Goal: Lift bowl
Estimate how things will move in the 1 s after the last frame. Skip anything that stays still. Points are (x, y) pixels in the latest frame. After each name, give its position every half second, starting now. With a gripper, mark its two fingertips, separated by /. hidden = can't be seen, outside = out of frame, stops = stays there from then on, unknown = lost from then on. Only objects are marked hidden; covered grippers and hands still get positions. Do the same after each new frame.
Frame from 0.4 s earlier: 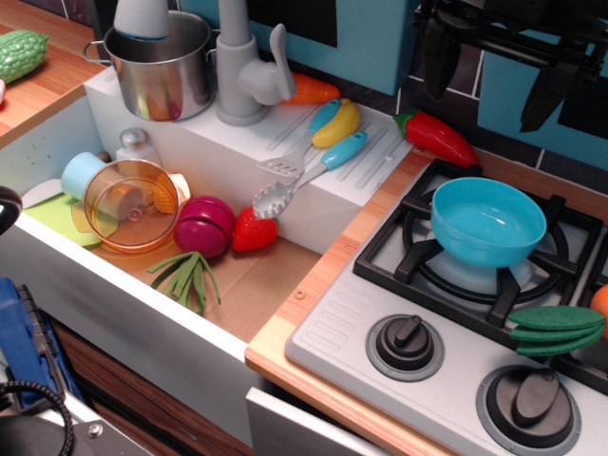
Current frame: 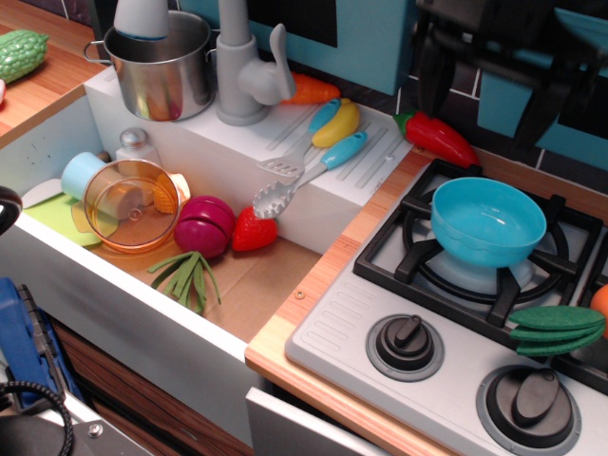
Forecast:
black robot gripper: (429, 116)/(518, 147) (395, 175)/(476, 200) (395, 213)/(473, 236)

